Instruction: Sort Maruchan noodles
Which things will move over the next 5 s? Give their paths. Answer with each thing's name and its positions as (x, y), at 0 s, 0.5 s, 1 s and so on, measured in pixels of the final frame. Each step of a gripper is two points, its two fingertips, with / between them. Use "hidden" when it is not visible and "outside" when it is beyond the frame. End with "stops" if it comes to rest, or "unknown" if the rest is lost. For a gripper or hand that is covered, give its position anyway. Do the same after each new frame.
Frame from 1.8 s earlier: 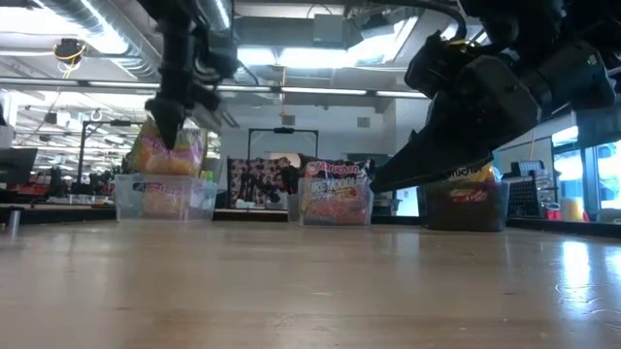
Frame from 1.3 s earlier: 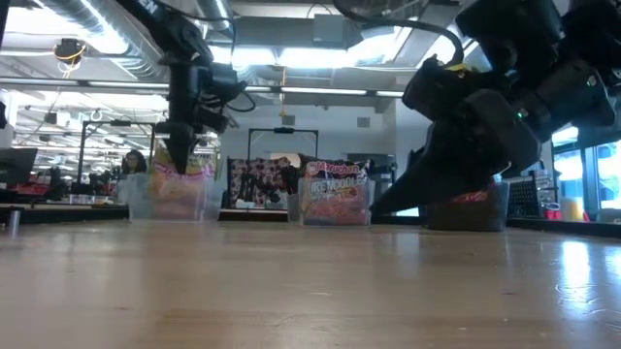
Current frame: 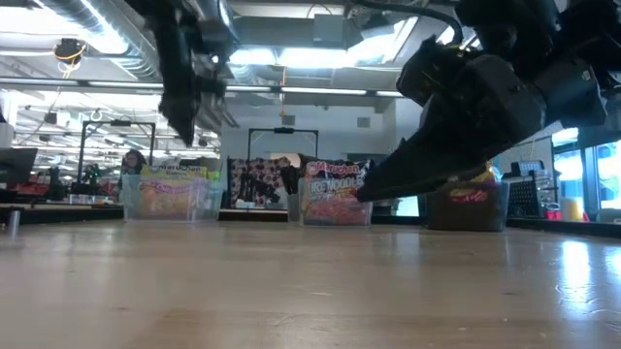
lime chili shrimp ramen packet: hidden hidden hidden hidden hidden hidden (73, 238) (118, 229) stops
robot's left gripper: (191, 143)/(189, 148) (151, 104)/(154, 91) outside outside outside outside (63, 221)/outside (269, 144)/(265, 134) (195, 113)/(182, 96) (191, 166)/(187, 153) (174, 192)/(170, 175)
robot's right gripper: (359, 186)/(354, 197) (332, 139)/(330, 166) (332, 140)/(330, 165) (327, 126)/(323, 151) (328, 145)/(324, 167) (326, 145)/(324, 166) (319, 134)/(318, 157) (331, 103)/(329, 135) (274, 41)/(269, 86) (172, 172)/(185, 161) (167, 251)/(184, 215)

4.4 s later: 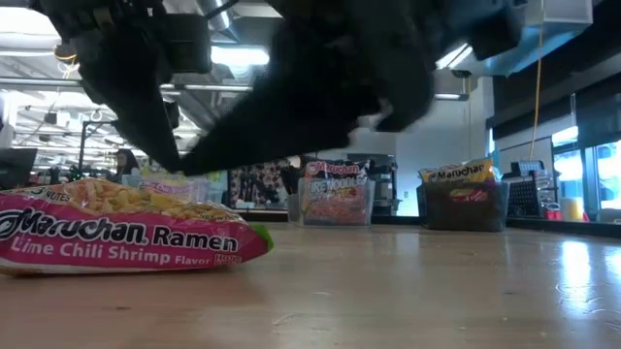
lime chili shrimp ramen packet: (118, 229) (118, 228) (120, 229) (123, 230) (124, 231) (115, 236) (106, 236) (111, 242) (107, 243) (108, 248) (109, 250)
robot's left gripper: (179, 168)/(173, 150) (188, 172)/(185, 157) (148, 227)/(143, 198) (155, 225)/(153, 190) (144, 239)/(144, 204) (146, 256)/(141, 191) (124, 236)/(116, 181) (117, 229)/(106, 192) (116, 191)/(101, 151) (143, 162)/(138, 144) (143, 199)/(126, 159)
robot's right gripper: (186, 168)/(198, 160) (167, 239)/(184, 206) (163, 256)/(181, 216) (165, 258)/(183, 217) (164, 257)/(183, 216) (158, 255)/(177, 215) (155, 253)/(175, 210) (198, 213)/(204, 174) (366, 177)/(342, 159) (373, 240)/(359, 213) (251, 88)/(248, 128)

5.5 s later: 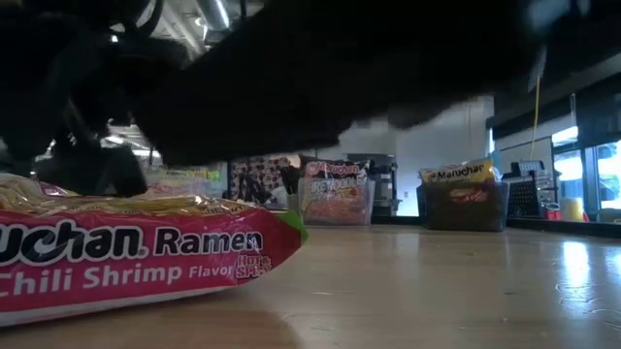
lime chili shrimp ramen packet: (109, 250) (105, 248) (118, 247) (141, 243) (147, 246) (155, 253) (162, 255) (172, 254) (184, 252) (196, 250) (234, 222)
robot's left gripper: (74, 215)/(30, 151) (56, 241)/(41, 176) (82, 232)/(78, 150) (89, 237)/(93, 158) (109, 228)/(110, 150) (114, 223)/(113, 144) (141, 173)/(129, 89) outside (23, 28)/outside (42, 236)/outside (145, 265)/(94, 239)
robot's right gripper: (145, 120)/(168, 149) (91, 267)/(136, 222) (135, 292)/(157, 226) (172, 273)/(190, 204) (194, 285)/(204, 200) (229, 279)/(220, 196) (378, 151)/(347, 124) (387, 169)/(374, 184) (318, 160)/(337, 216) (279, 202)/(311, 266) (243, 166)/(277, 239)

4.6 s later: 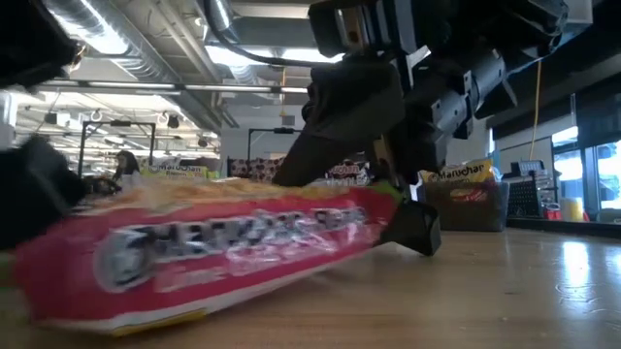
lime chili shrimp ramen packet: (199, 249) (243, 216) (287, 182) (318, 143) (305, 131) (290, 122) (273, 98) (262, 106) (238, 121) (213, 126) (187, 130)
robot's left gripper: (69, 259)/outside (163, 262)/(124, 238) (182, 208)/(146, 154) (253, 71)/outside (283, 108)/(269, 61) (281, 145)/(274, 109) (272, 129)/(259, 89) (264, 136)/(257, 111) (243, 124)/(239, 109) (223, 127)/(223, 120) (181, 118)/(183, 119)
robot's right gripper: (272, 199)/(306, 265) (240, 161)/(272, 234) (256, 158)/(264, 185) (295, 127)/(298, 144) (283, 114)/(285, 124) (282, 122)/(284, 130) (256, 83)/(259, 93) (267, 90)/(272, 110) (342, 104)/(340, 122) (367, 145)/(361, 150) (370, 162)/(362, 167)

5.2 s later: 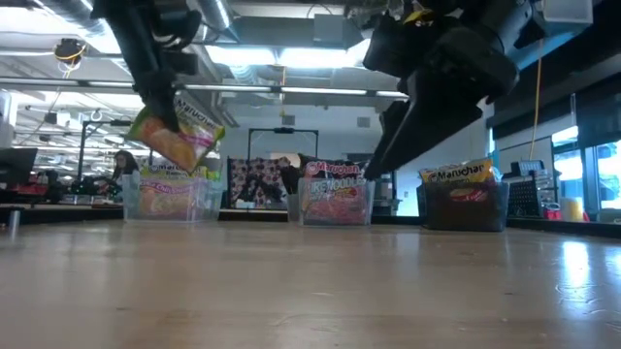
lime chili shrimp ramen packet: (177, 132) (185, 160) (184, 181) (176, 189) stops
robot's left gripper: (175, 129)/(176, 129) (187, 157)/(188, 158) (181, 179)/(184, 179) (168, 175)/(173, 176) (207, 131)/(211, 128) (239, 60)/(238, 57) (214, 47)/(214, 47) (182, 47)/(182, 46) (172, 52)/(172, 52) (157, 48)/(157, 48) (162, 72)/(161, 71)
robot's right gripper: (376, 167)/(364, 176) (377, 168)/(364, 178) (377, 167)/(363, 177) (379, 165)/(364, 178) (350, 93)/(344, 123) (405, 80)/(404, 82) (468, 52)/(465, 57) (490, 48)/(487, 52) (502, 41)/(498, 46) (496, 61)/(493, 65) (495, 76)/(492, 80)

